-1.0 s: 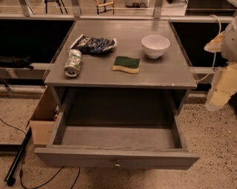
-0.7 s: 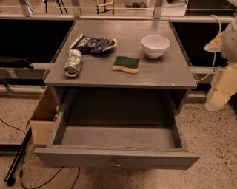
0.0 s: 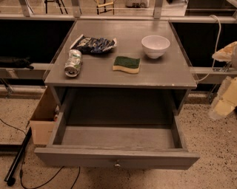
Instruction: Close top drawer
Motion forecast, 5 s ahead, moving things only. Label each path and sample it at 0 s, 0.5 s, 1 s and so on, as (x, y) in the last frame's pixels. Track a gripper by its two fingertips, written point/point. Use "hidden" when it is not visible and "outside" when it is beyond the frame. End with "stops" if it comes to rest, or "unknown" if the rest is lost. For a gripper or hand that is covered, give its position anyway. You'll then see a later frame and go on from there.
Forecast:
robot gripper with yellow fingers: (213, 56)/(212, 117) (208, 83)/(206, 127) (197, 118)/(198, 128) (195, 131)/(195, 137) (192, 137)/(192, 143) (185, 147)/(185, 153) (171, 161)/(171, 165) (162, 163)/(163, 168) (158, 168)/(160, 172) (153, 169)/(154, 173) (150, 168)/(151, 172)

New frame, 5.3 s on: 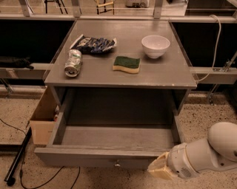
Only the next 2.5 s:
gray top drawer: (117, 129) (117, 129) (117, 129) (118, 120) (118, 111) (119, 108)
robot gripper with yellow fingers: (148, 168)/(149, 172) (148, 168)/(150, 172) (150, 162)/(147, 181) (149, 146)/(144, 172) (141, 132)/(139, 145) (138, 124)/(137, 131)

